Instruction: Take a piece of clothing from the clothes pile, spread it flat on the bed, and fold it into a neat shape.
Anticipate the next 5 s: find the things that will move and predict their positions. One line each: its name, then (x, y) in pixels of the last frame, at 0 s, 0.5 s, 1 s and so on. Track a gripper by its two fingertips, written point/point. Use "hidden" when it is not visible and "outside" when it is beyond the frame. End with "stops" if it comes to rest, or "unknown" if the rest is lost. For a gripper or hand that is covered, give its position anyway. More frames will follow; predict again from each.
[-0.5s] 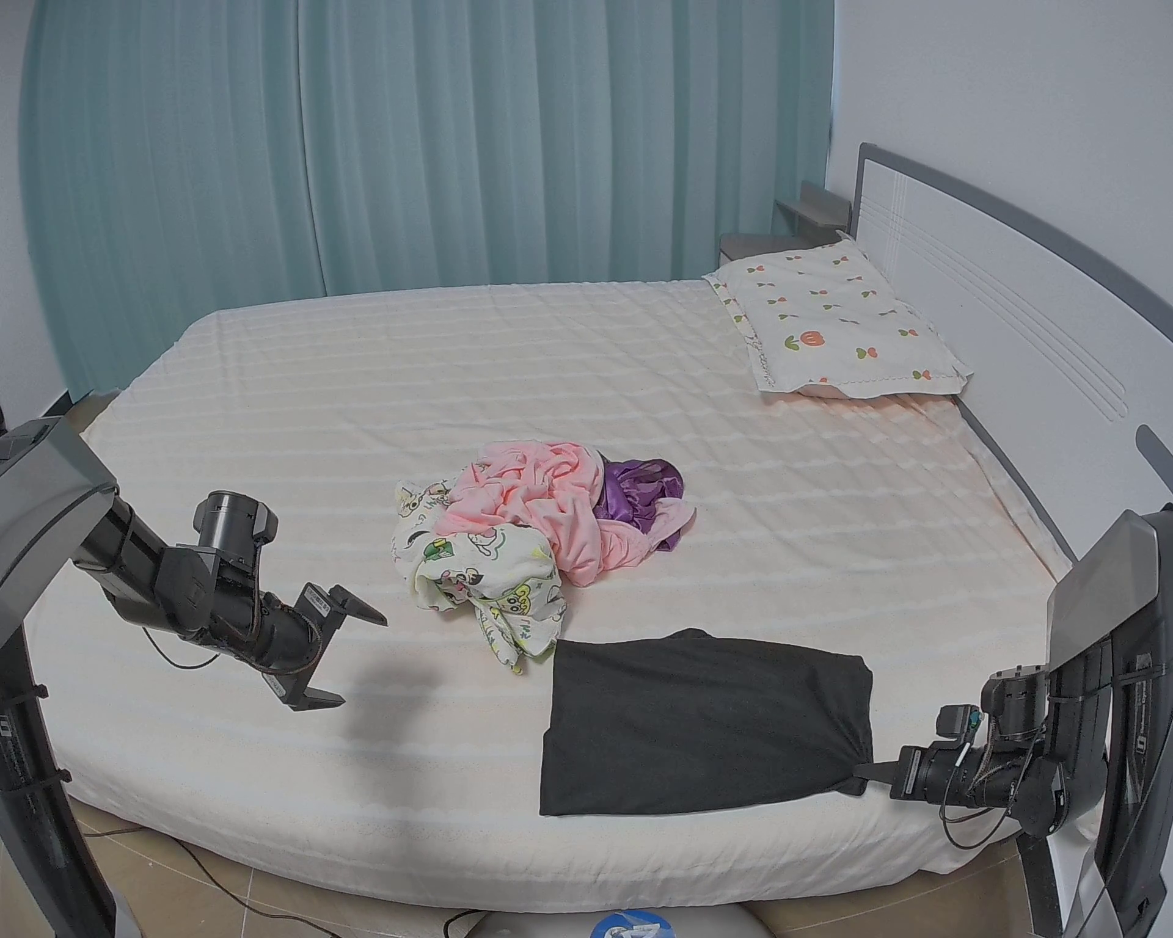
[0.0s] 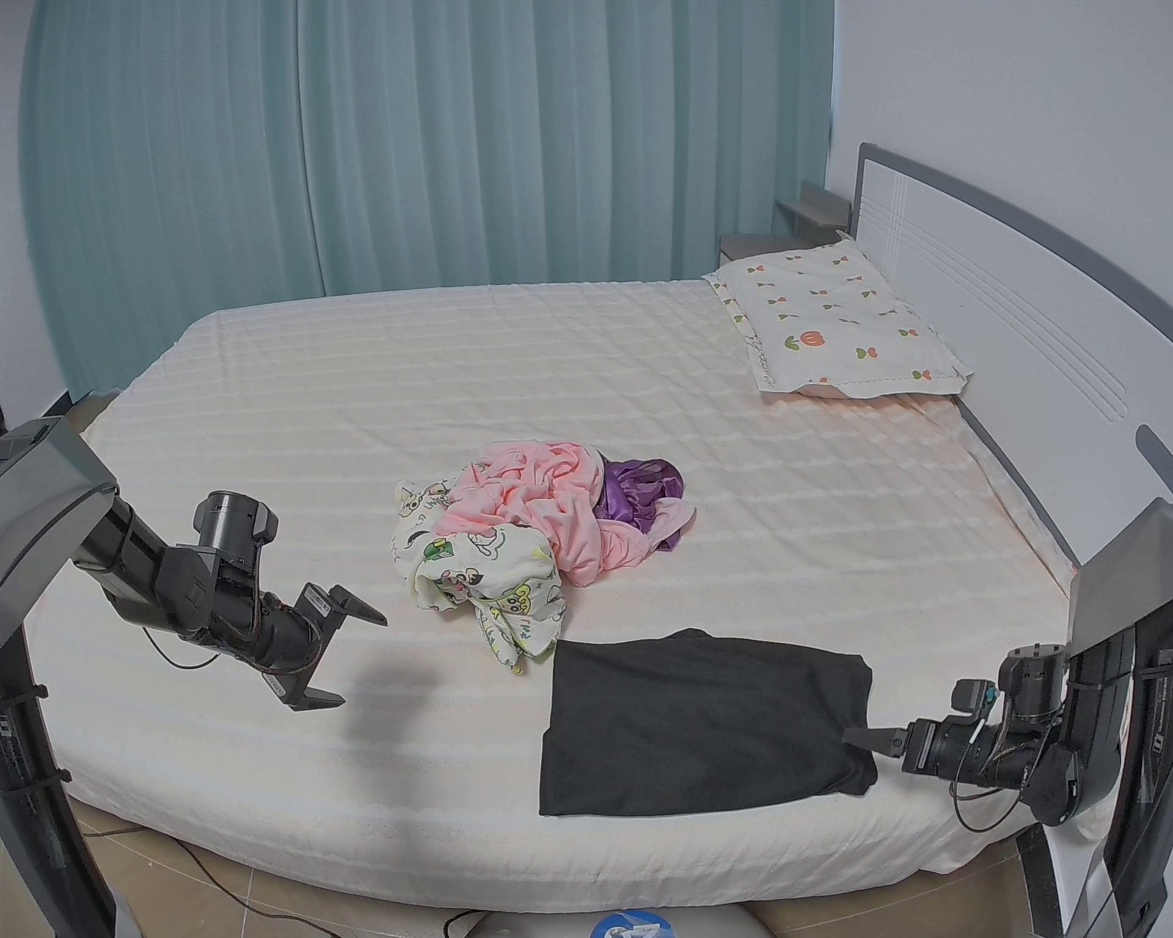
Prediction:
black garment: (698, 722) (698, 722) (698, 722) (687, 723) (658, 726) (643, 735) stops
robot's right gripper: (849, 719)/(894, 729) (751, 653)/(800, 674) (738, 659)/(782, 687) (777, 613)/(818, 646) (750, 626)/(795, 656) (679, 664)/(730, 683) (750, 617)/(800, 638) (791, 644)/(840, 664) (817, 658)/(819, 660) (828, 641)/(831, 642) (817, 628)/(863, 652)

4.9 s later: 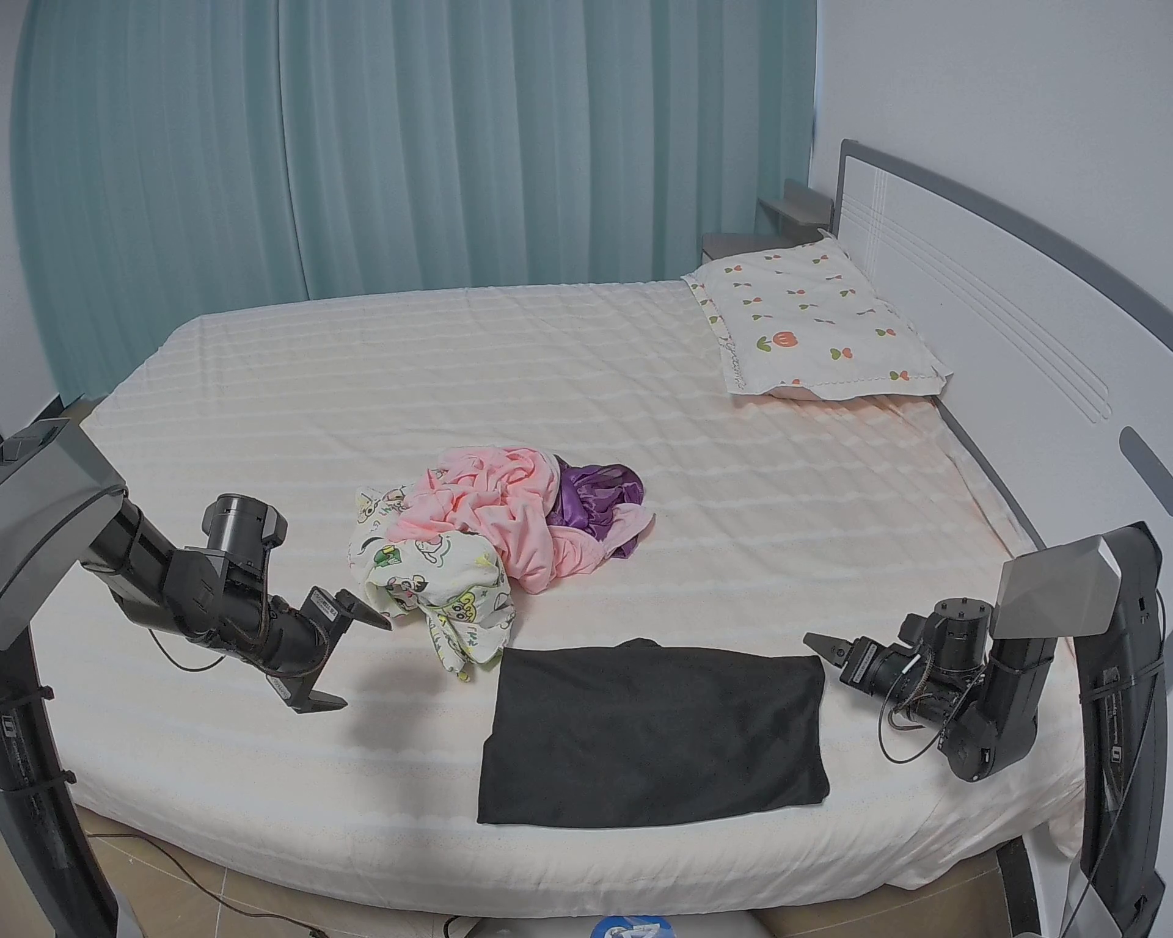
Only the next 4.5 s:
robot's left gripper: (346, 699)/(389, 626) (346, 681)/(386, 608) (274, 583)/(321, 500) (115, 522)/(172, 439) outside outside outside/(57, 745) (37, 768)/(121, 808) (64, 784)/(150, 836) (61, 783)/(147, 833)
robot's right gripper: (812, 630)/(858, 655) (864, 600)/(909, 628) (969, 546)/(1007, 571) (1057, 554)/(1088, 574) (1127, 686)/(1167, 659) (1105, 799)/outside (1100, 807)/(1172, 755) (1084, 819)/(1151, 756) stops

